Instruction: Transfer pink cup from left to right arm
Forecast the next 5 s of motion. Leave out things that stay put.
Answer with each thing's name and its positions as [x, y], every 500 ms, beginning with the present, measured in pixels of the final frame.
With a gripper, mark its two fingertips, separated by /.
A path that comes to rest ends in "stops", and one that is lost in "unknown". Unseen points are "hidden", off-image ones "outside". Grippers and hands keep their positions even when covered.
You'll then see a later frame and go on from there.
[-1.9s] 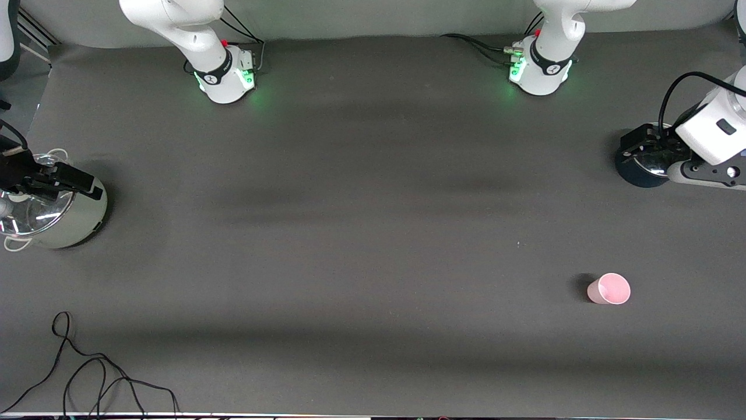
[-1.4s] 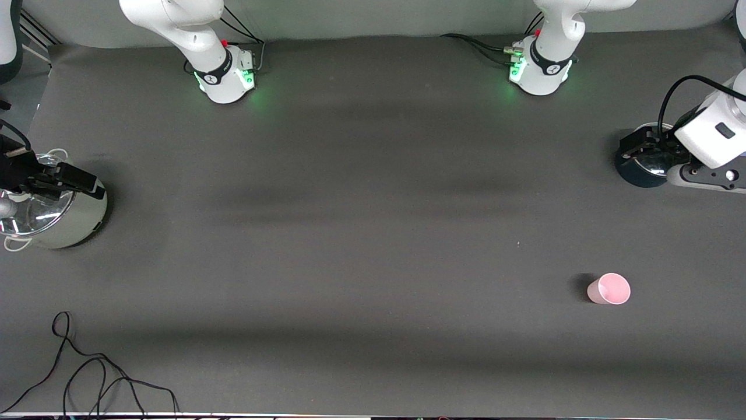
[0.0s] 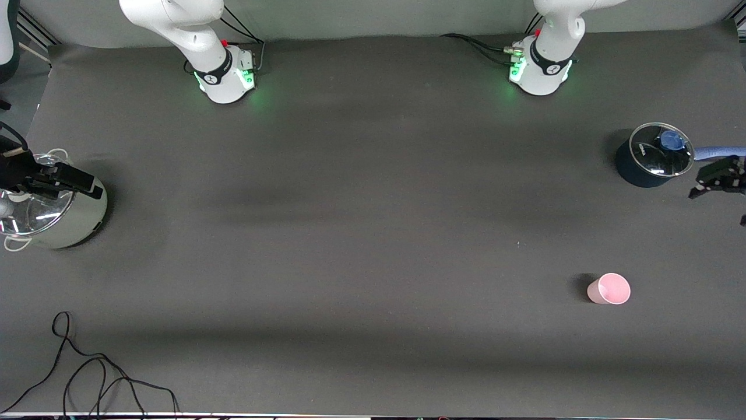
robot's left gripper: [692, 196]/[740, 221] [701, 224]/[732, 258] [663, 248]/[683, 282] [628, 259]/[645, 291] [616, 265]/[633, 295] [613, 265]/[633, 295] [612, 271]/[633, 300] [601, 272]/[621, 302] [590, 275]/[608, 305] [590, 277]/[607, 305] [593, 283]/[606, 304]

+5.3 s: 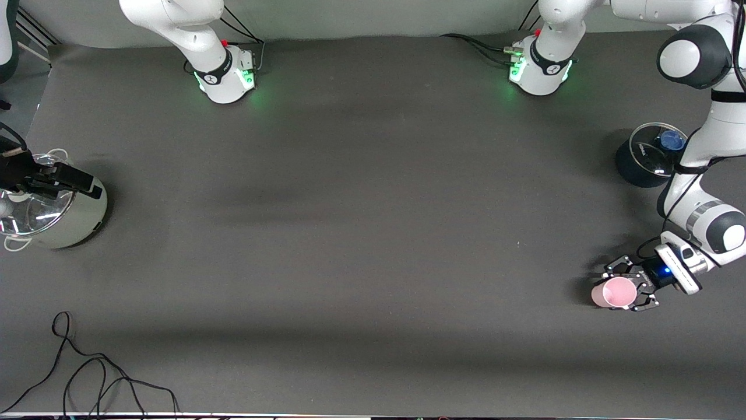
pink cup: [614, 293] [611, 314] [548, 312] [453, 271] [367, 226] [342, 202] [331, 184] stops
robot's left gripper: [597, 287]/[610, 308] [590, 304]/[605, 329] [523, 300]/[540, 326] [434, 263]/[451, 289] [357, 219]/[373, 244] [331, 197]/[348, 223] [322, 180]/[339, 206] stops
robot's right gripper: [58, 195]/[98, 194] [58, 195]/[98, 194] [58, 195]/[98, 194] [58, 195]/[98, 194] [58, 195]/[98, 194] [58, 195]/[98, 194] [75, 192]/[114, 190] [169, 177]/[207, 182] [262, 191]/[300, 198] [285, 187]/[324, 193] [295, 179]/[336, 180]

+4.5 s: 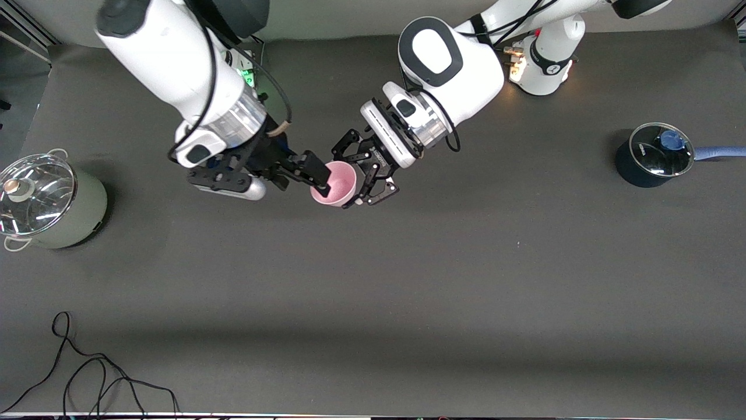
pink cup: [333, 184] [333, 184] [331, 182] [328, 180] [325, 183] [299, 200] [250, 228] [227, 242] [214, 251] [202, 260] [201, 260]
robot's left gripper: [323, 180]/[342, 206] [324, 181]/[342, 207] [323, 179]/[340, 205] [320, 175]/[338, 201] [322, 171]/[348, 208] [338, 187]/[367, 222] [398, 232]/[434, 263] [486, 275]/[526, 296] [574, 300]/[615, 312] [620, 302]/[661, 319] [645, 297]/[685, 319]
robot's right gripper: [288, 186]/[327, 193] [294, 179]/[336, 180] [303, 183]/[328, 182] [317, 183]/[321, 183] [313, 185]/[317, 185] [299, 199]/[303, 199] [241, 227]/[245, 227] [207, 250]/[210, 250] [180, 260]/[184, 259] [190, 264]/[195, 263] [180, 266]/[193, 264]

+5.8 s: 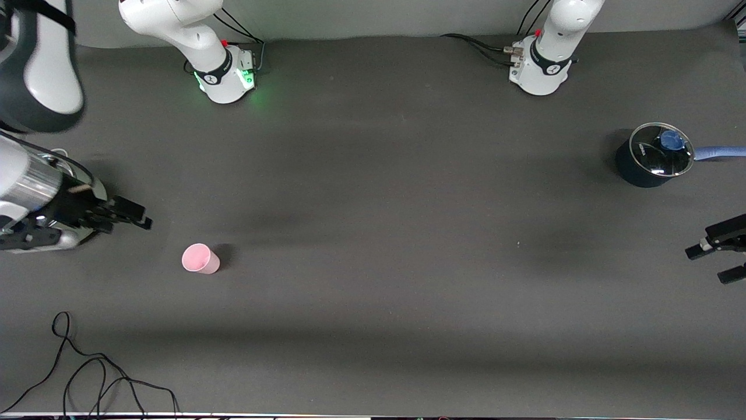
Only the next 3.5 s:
robot's left gripper: [688, 257]/[719, 279] [679, 211]/[715, 223] [644, 191]/[691, 200] [630, 188]/[679, 194] [624, 191]/[675, 194] [630, 185]/[681, 187] [623, 177]/[673, 180] [620, 176]/[669, 179]
robot's right gripper: [113, 229]/[149, 225] [60, 203]/[104, 203] [53, 203]/[97, 204] [54, 196]/[97, 198] [37, 189]/[80, 192] [34, 175]/[78, 176] [40, 167]/[85, 168] [48, 174]/[92, 175]

